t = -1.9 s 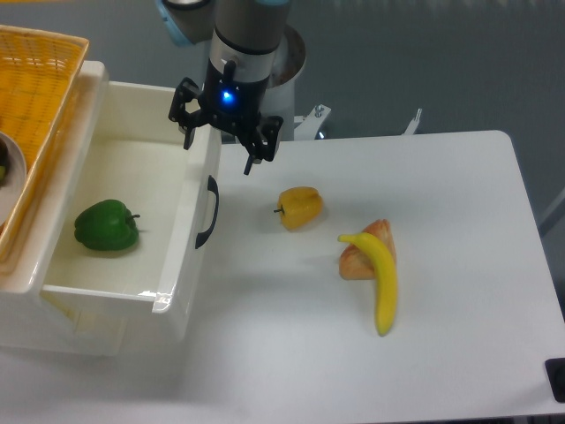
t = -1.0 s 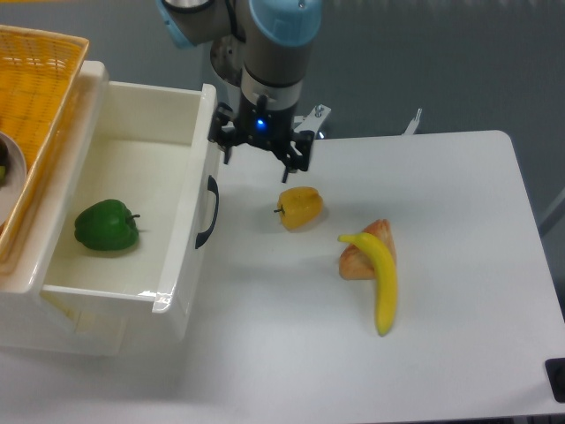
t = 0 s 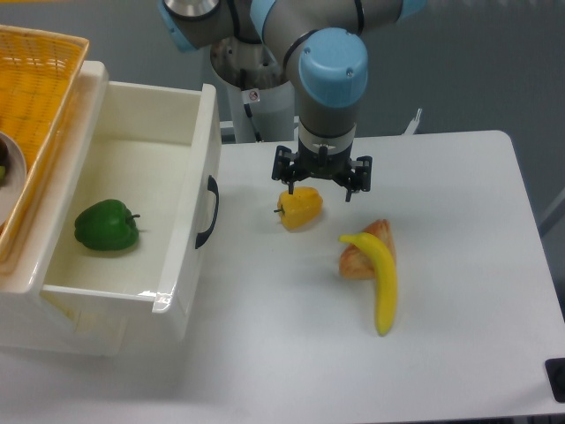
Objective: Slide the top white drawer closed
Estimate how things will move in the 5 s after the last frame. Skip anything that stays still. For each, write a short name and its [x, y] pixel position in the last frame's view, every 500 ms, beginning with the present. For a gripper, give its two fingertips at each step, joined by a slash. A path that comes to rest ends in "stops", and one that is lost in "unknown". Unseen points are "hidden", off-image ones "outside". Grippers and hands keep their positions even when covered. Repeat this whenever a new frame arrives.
top white drawer: [131, 205] [131, 205] [131, 205] [131, 205] [131, 205] [131, 205] [131, 205] [131, 205] [128, 206] [121, 207] [110, 206]
green bell pepper: [106, 226] [106, 226] [106, 226] [106, 226] [106, 226] [106, 226] [106, 226] [106, 226] [103, 227] [96, 227] [86, 225]
gripper: [347, 196]/[295, 189] [346, 201]/[295, 204] [325, 223]/[275, 226] [309, 233]/[260, 229] [301, 237]/[253, 232] [293, 239]/[245, 232] [288, 240]/[240, 233] [284, 241]/[236, 234] [280, 242]/[232, 234] [274, 242]/[227, 234] [263, 243]/[215, 233]

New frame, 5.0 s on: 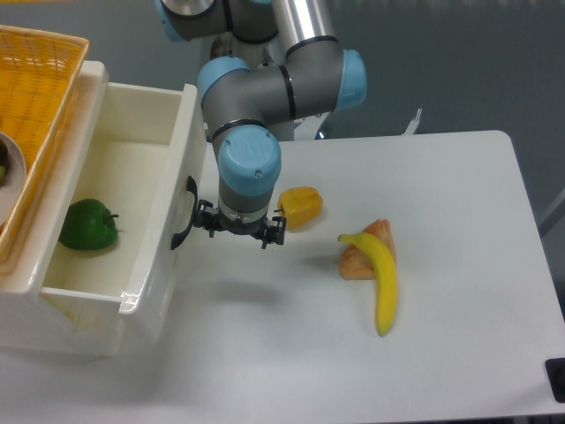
top white drawer: [110, 206] [100, 205] [90, 204] [80, 203] [71, 202] [61, 202] [55, 201] [50, 201] [45, 201] stops
green bell pepper: [86, 225] [76, 223] [66, 223] [56, 222] [47, 222] [38, 221] hidden hidden hidden hidden hidden
gripper: [263, 243]/[215, 233] [253, 244]/[205, 232] [241, 245]/[193, 232] [225, 243]/[179, 229] [222, 242]/[175, 228] [217, 242]/[171, 227] [204, 240]/[158, 223] [201, 239]/[155, 222] [200, 239]/[154, 222] [194, 238]/[149, 220] [217, 243]/[171, 224]

